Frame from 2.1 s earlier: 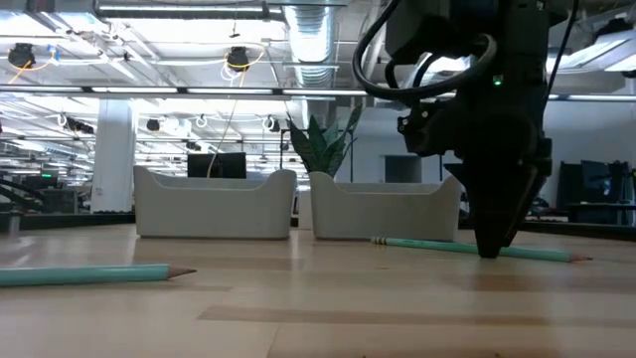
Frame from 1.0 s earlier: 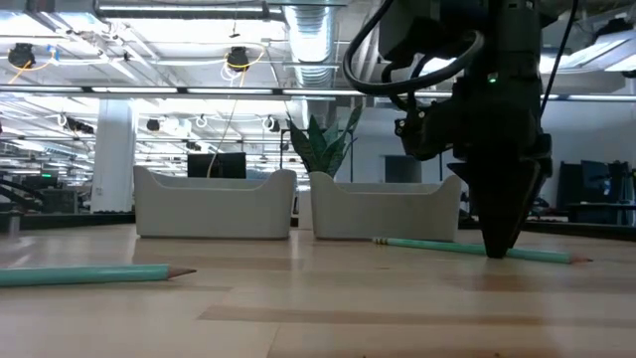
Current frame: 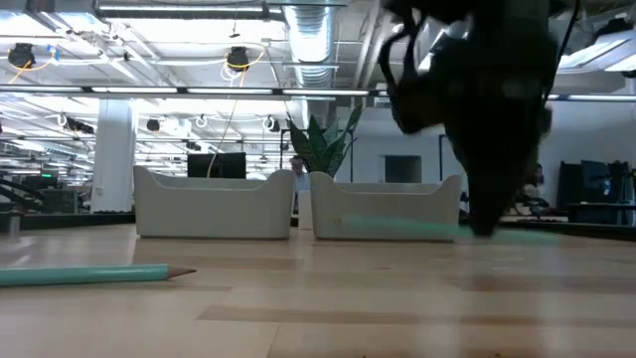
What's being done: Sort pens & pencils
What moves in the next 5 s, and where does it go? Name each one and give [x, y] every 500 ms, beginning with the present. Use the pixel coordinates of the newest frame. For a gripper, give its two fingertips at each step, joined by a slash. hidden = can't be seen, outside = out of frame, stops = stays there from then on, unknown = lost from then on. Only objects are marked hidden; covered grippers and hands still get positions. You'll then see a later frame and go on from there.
green pencil: [459, 230] [366, 132] [286, 58] [263, 77] [239, 120] [233, 172] [235, 167] hidden hidden hidden hidden
white plastic bin: [216, 205] [216, 205] [216, 205] [216, 205] [216, 205] [231, 205] stops
robot's right gripper: [476, 239]/[478, 240] [343, 90]/[345, 98] [294, 47]/[296, 53] [284, 73]/[286, 77] [251, 126]/[254, 129] [260, 181]/[262, 183] [258, 174]/[261, 177] [258, 173]/[265, 180] [282, 109]/[295, 123] outside/[370, 14] outside

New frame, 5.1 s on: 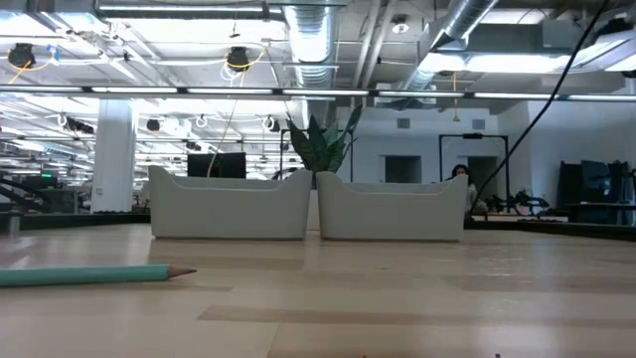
robot's right gripper: outside [583, 6]/outside outside outside outside outside outside outside outside outside outside

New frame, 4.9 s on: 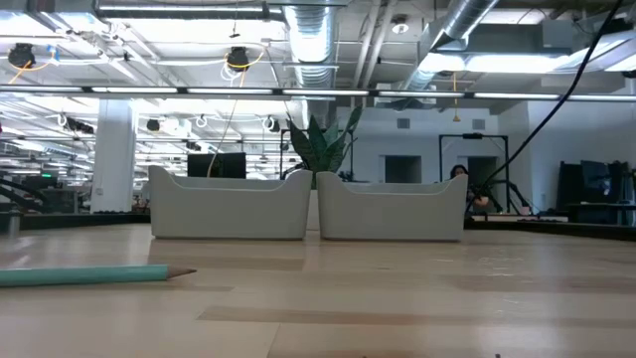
robot's right gripper: outside outside outside outside outside outside outside outside [549, 160]/[554, 166] [400, 12]/[403, 19] [332, 2]/[334, 10]

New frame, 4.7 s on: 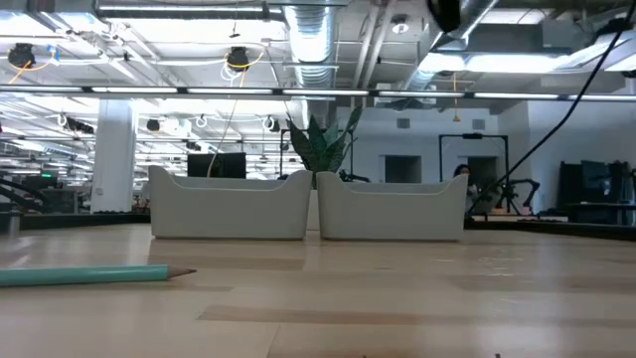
blue pencil: hidden hidden [310, 42] [320, 60] [325, 67] [324, 66] [323, 67] [322, 68] [319, 54] [315, 34] [317, 35]
robot's left gripper: outside outside [204, 26]/[194, 17] [209, 44]/[195, 38] [237, 29]/[226, 24] [237, 33]/[219, 26] [243, 47]/[218, 45] [269, 39]/[246, 45] [288, 39]/[264, 46] [288, 47]/[262, 54] [283, 48]/[268, 52]
robot's right gripper: outside [328, 13]/[329, 22] [323, 34]/[325, 44] [342, 61]/[343, 70] [346, 70]/[348, 78] [343, 67]/[345, 75] [342, 65]/[344, 74] [346, 73]/[349, 82] [337, 56]/[339, 66] [333, 31]/[335, 42] [332, 30]/[334, 41]

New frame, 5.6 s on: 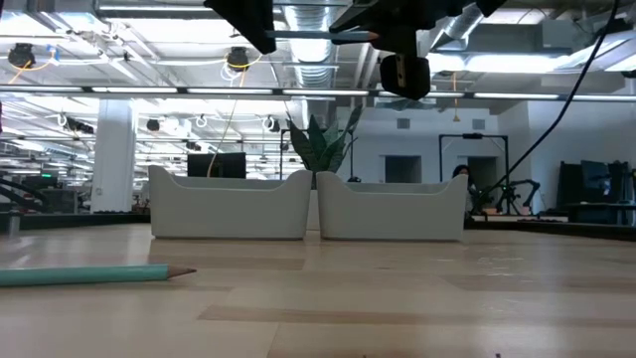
blue pencil: [318, 35] [317, 36] [314, 38] [309, 39] [264, 63] [252, 85] [257, 90] [240, 134] [232, 168] [229, 186] hidden
robot's left gripper: [271, 52]/[269, 53] [269, 53]/[267, 54] [266, 54]/[264, 55] [262, 56]/[260, 56] [211, 80]/[209, 80] [207, 97]/[206, 97] [211, 102]/[211, 102] [193, 146]/[192, 146] [186, 177]/[184, 177] [199, 179]/[198, 179] [202, 178]/[197, 179]
robot's right gripper: [333, 31]/[335, 42] [333, 32]/[335, 42] [331, 32]/[333, 44] [328, 24]/[333, 52] [329, 17]/[338, 63] [356, 58]/[367, 99] [384, 91]/[397, 123] [389, 109]/[404, 133] [380, 108]/[396, 133] [368, 104]/[385, 130] [368, 104]/[385, 129]

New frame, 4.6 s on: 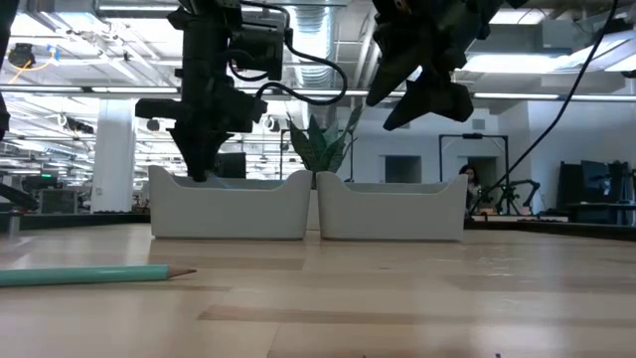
robot's left gripper: [200, 179]/[197, 179] [203, 178]/[197, 178] [211, 99]/[210, 98] [201, 2]/outside outside outside outside outside outside outside outside
robot's right gripper: [368, 104]/[385, 130] [368, 104]/[385, 130] [371, 104]/[387, 130] [357, 91]/[373, 119] [365, 96]/[380, 123] [376, 94]/[389, 123] [381, 90]/[393, 120] [382, 86]/[394, 115] stops

